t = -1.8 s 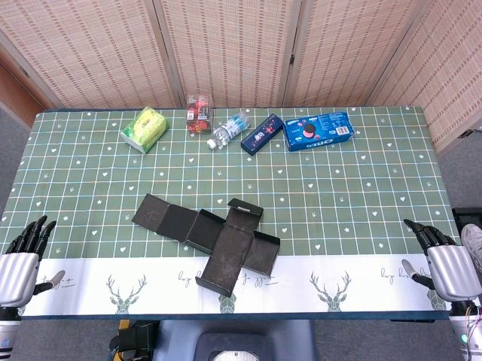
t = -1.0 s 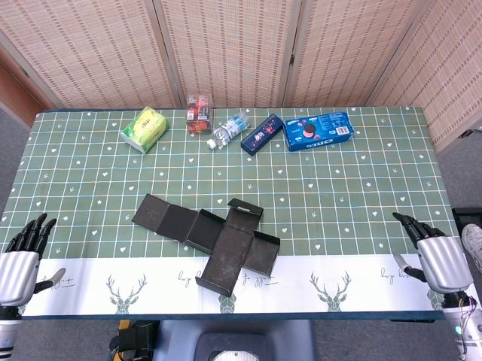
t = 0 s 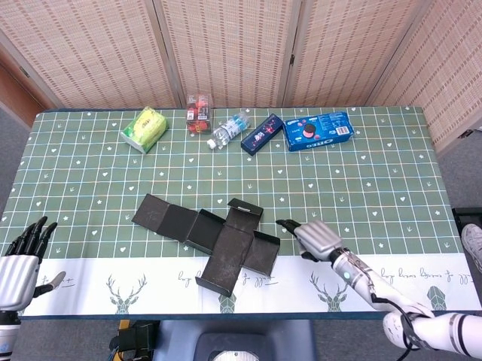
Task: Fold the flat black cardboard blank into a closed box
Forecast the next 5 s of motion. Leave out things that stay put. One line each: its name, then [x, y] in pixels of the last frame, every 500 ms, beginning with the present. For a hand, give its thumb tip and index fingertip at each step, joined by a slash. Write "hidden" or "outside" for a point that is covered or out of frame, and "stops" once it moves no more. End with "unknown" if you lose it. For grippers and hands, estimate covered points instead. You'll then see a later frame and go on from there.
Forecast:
black cardboard box blank: [214, 239] [199, 248] [188, 254] [188, 254] [188, 254] [199, 246] [221, 234] [232, 229] [233, 229] [219, 230] [208, 229]
left robot hand: [64, 272]/[56, 223] [69, 269]/[65, 222] [80, 266]/[83, 225] [116, 270]/[130, 248] [138, 280]/[160, 262] [155, 267]/[179, 246] [180, 248]/[203, 227] [177, 231]/[198, 207] [147, 232]/[166, 204] [130, 236]/[149, 206] [119, 234]/[135, 203]
right robot hand: [297, 243]/[276, 222] [267, 258]/[248, 239] [249, 262]/[228, 246] [277, 233]/[253, 213] [302, 221]/[277, 197] [309, 219]/[285, 195] [315, 220]/[291, 196] [311, 241]/[287, 220] [302, 264]/[279, 246] [270, 279]/[246, 265] [245, 274]/[219, 259]

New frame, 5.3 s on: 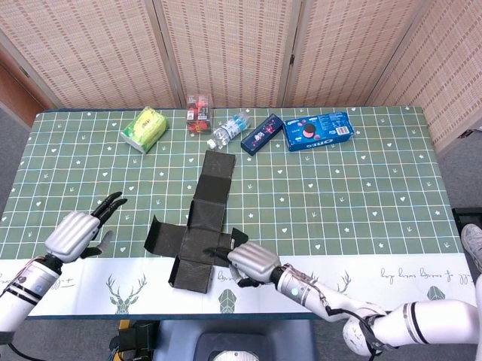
black cardboard box blank: [203, 229] [203, 229] [203, 229] [209, 229] [230, 236] [235, 241] [235, 241] [233, 240] [222, 237] [216, 233] [216, 233]
left robot hand: [111, 232]/[127, 200] [109, 238]/[125, 206] [102, 245]/[119, 213] [104, 247]/[121, 215] [111, 248]/[129, 217] [113, 249]/[131, 218] [113, 250]/[131, 219] [111, 250]/[130, 219] [117, 252]/[136, 230] [133, 267]/[153, 251] [143, 273]/[164, 256]
right robot hand: [231, 268]/[204, 251] [230, 217]/[209, 199] [213, 217]/[203, 202] [233, 223]/[220, 206] [259, 239]/[243, 218] [273, 244]/[251, 207] [273, 249]/[246, 206] [260, 249]/[235, 205] [242, 247]/[223, 200] [235, 241]/[220, 194] [252, 230]/[243, 179]

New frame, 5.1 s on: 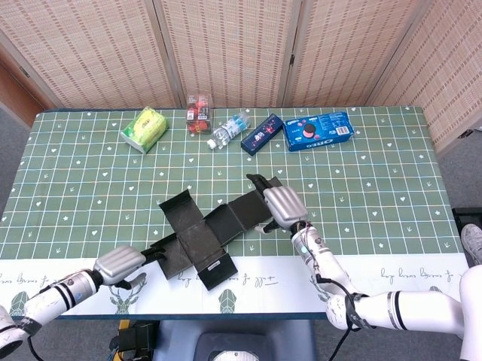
left robot hand: [145, 275]/[166, 257] [142, 261]/[161, 244] [135, 248]/[153, 229] [133, 247]/[151, 226] [125, 253]/[145, 230] [122, 253]/[141, 231] [119, 253]/[138, 231] [116, 252]/[135, 229] [113, 249]/[129, 222] [109, 248]/[123, 214] [128, 254]/[151, 216]
right robot hand: [255, 228]/[247, 176] [263, 230]/[253, 177] [272, 234]/[259, 183] [278, 240]/[258, 192] [266, 238]/[246, 196] [257, 236]/[238, 197] [251, 236]/[233, 199] [248, 237]/[232, 202] [249, 237]/[234, 202] [252, 237]/[237, 201] [258, 242]/[242, 205]

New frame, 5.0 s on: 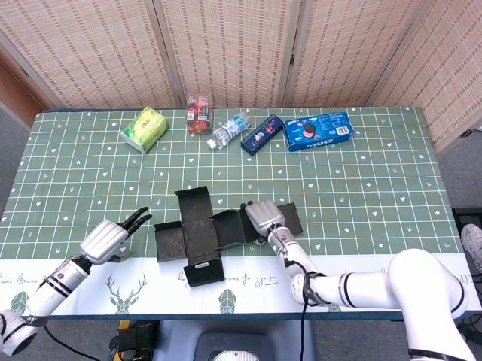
black cardboard box blank: [219, 233] [219, 235] [220, 235] [221, 235] [221, 235] [223, 239] [224, 241] [226, 240] [226, 241] [223, 242] [219, 243]
left robot hand: [128, 254]/[151, 216] [145, 250]/[168, 215] [152, 253]/[175, 219] [160, 255]/[180, 215] [167, 252]/[178, 204] [175, 250]/[179, 201] [180, 256]/[185, 204] [186, 260]/[191, 210] [189, 265]/[196, 219] [193, 267]/[202, 222] [195, 268]/[205, 223]
right robot hand: [258, 242]/[242, 205] [258, 244]/[242, 207] [258, 244]/[242, 207] [258, 243]/[242, 206] [253, 247]/[239, 208] [252, 248]/[235, 211] [248, 244]/[228, 211] [243, 239]/[221, 212] [241, 240]/[219, 215] [234, 245]/[213, 219] [229, 248]/[207, 222]

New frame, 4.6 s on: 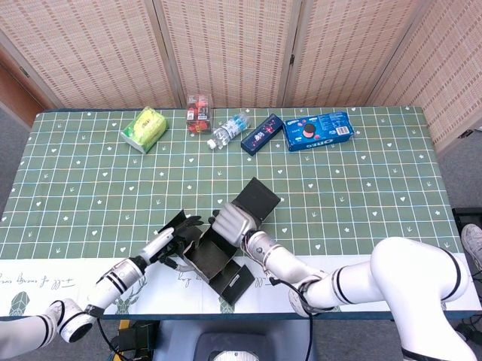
black cardboard box blank: [222, 242] [218, 243] [214, 243] [211, 246] [207, 248] [198, 245] [178, 226] [165, 208] [165, 204] [168, 209] [167, 214]
left robot hand: [194, 268]/[203, 223] [196, 269]/[206, 223] [196, 273]/[205, 226] [195, 276]/[201, 232] [194, 277]/[197, 236] [189, 274]/[189, 233] [170, 258]/[165, 220] [155, 242]/[147, 205] [155, 239]/[146, 202] [159, 246]/[151, 207] [161, 253]/[155, 212]
right robot hand: [233, 247]/[211, 220] [227, 249]/[206, 223] [224, 250]/[203, 224] [222, 251]/[198, 225] [220, 251]/[192, 224] [224, 252]/[190, 222] [242, 249]/[208, 210] [249, 247]/[220, 204] [240, 247]/[210, 206] [221, 248]/[187, 209] [203, 248]/[170, 212]

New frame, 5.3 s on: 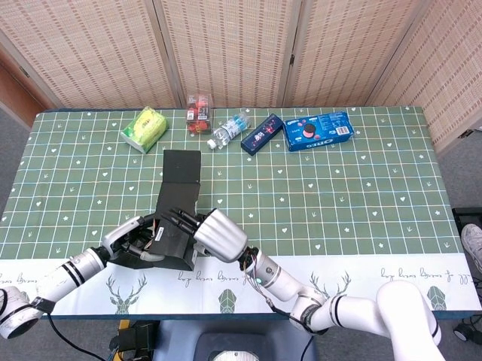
black cardboard box blank: [168, 217] [172, 223] [181, 231] [185, 234] [188, 235] [192, 236] [195, 236] stops
left robot hand: [163, 258]/[159, 215] [169, 262]/[166, 220] [175, 272]/[174, 228] [176, 276]/[177, 233] [176, 278]/[179, 234] [177, 280]/[182, 233] [177, 279]/[186, 233] [178, 278]/[188, 232] [177, 275]/[184, 227] [171, 274]/[178, 223] [164, 270]/[169, 217]
right robot hand: [195, 247]/[162, 215] [196, 253]/[167, 227] [198, 263]/[176, 243] [199, 269]/[180, 254] [199, 273]/[183, 262] [200, 278]/[186, 270] [200, 279]/[187, 271] [200, 279]/[183, 268] [208, 279]/[176, 257] [236, 285]/[205, 244] [243, 301]/[228, 247]

